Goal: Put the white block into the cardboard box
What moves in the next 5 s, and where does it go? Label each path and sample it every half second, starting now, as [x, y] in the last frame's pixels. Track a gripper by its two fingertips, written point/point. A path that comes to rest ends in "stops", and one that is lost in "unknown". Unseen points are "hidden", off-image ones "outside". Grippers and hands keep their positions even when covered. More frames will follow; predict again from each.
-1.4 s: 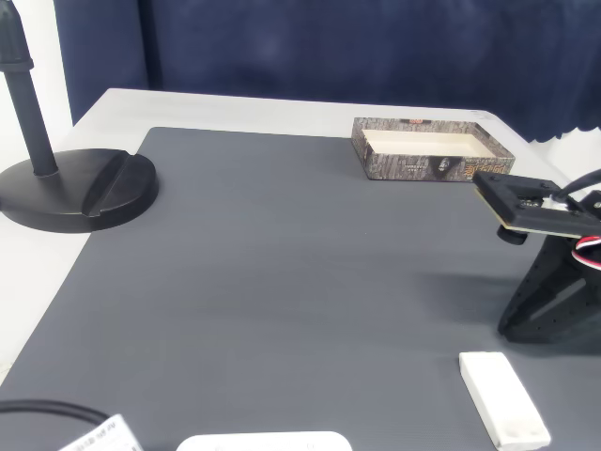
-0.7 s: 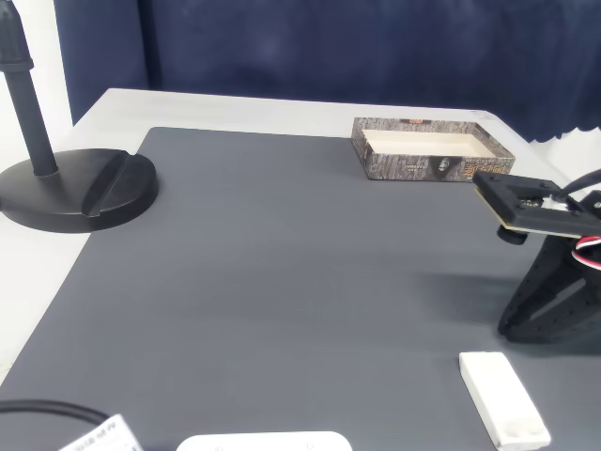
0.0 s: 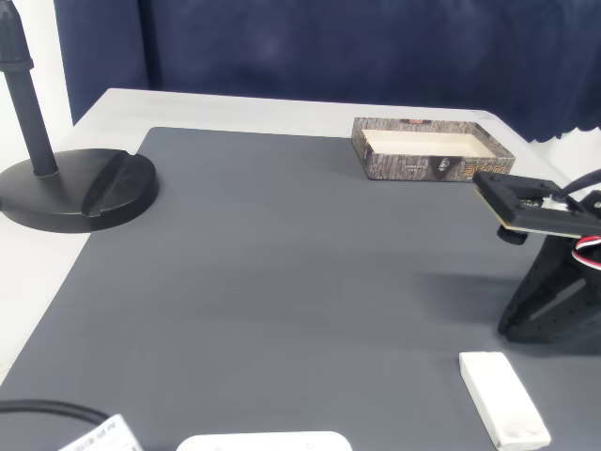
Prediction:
black robot gripper: [500, 330]/[508, 339] [500, 330]/[508, 339] [500, 330]/[508, 339] [506, 327]/[515, 337] [516, 324]/[526, 334] [501, 334]/[510, 346] [489, 342]/[499, 355] [493, 344]/[507, 353] [498, 346]/[515, 350] [489, 351]/[541, 350] [480, 356]/[567, 350]

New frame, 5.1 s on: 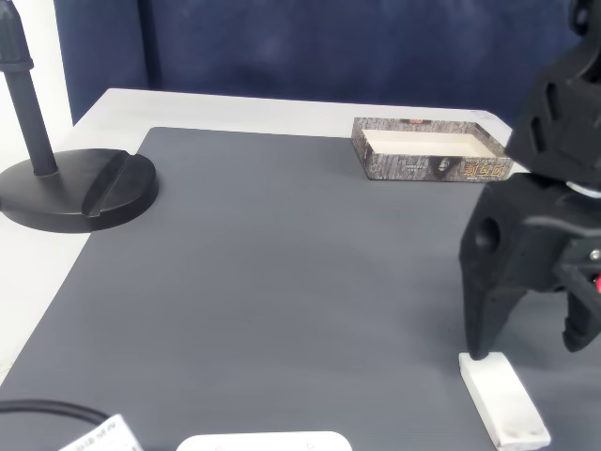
black robot gripper: [478, 357]/[572, 350] [466, 370]/[565, 361] [454, 383]/[557, 373] [460, 386]/[564, 376] [456, 389]/[560, 380] [448, 393]/[553, 384] [454, 394]/[555, 386] [457, 395]/[550, 388] [459, 396]/[540, 390] [461, 396]/[530, 392] [469, 396]/[533, 393]

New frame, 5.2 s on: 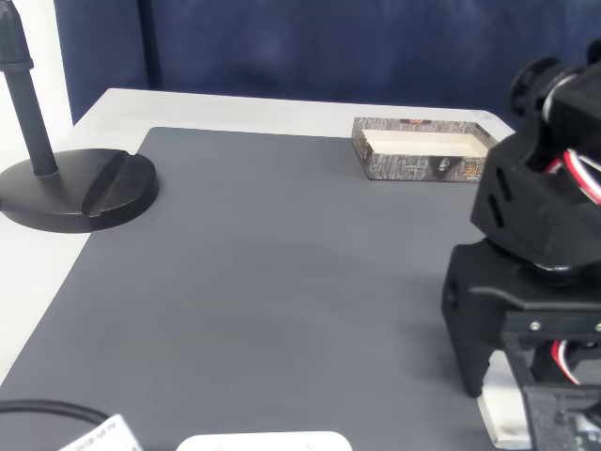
white block: [509, 399] [508, 385] [507, 370] [470, 260] [445, 170] [438, 124] [436, 127] [433, 130] [425, 139] [419, 146] [418, 147]
black robot gripper: [473, 396]/[535, 393] [475, 376]/[536, 378] [476, 356]/[537, 364] [449, 249]/[494, 266] [434, 164]/[459, 184] [439, 123]/[441, 137] [436, 125]/[439, 138] [433, 127]/[436, 140] [425, 135]/[428, 148] [418, 140]/[421, 155] [416, 139]/[421, 157]

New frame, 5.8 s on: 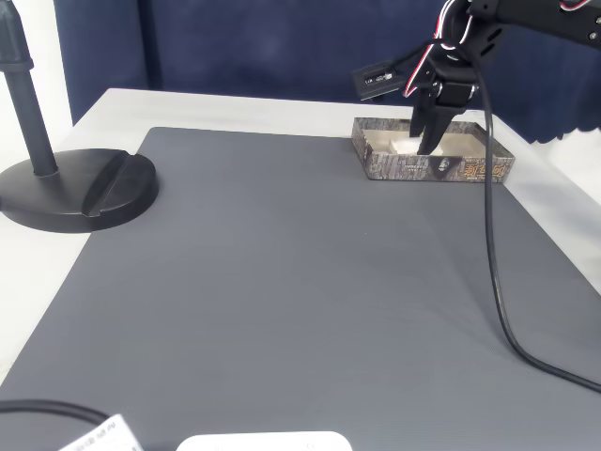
black robot gripper: [413, 138]/[420, 160] [413, 130]/[422, 153] [414, 118]/[423, 139] [418, 92]/[422, 99] [418, 130]/[422, 137] [431, 175]/[436, 183] [465, 229]/[472, 237] [499, 283]/[508, 292] [497, 301]/[506, 311] [494, 320]/[504, 330] [494, 322]/[502, 332]

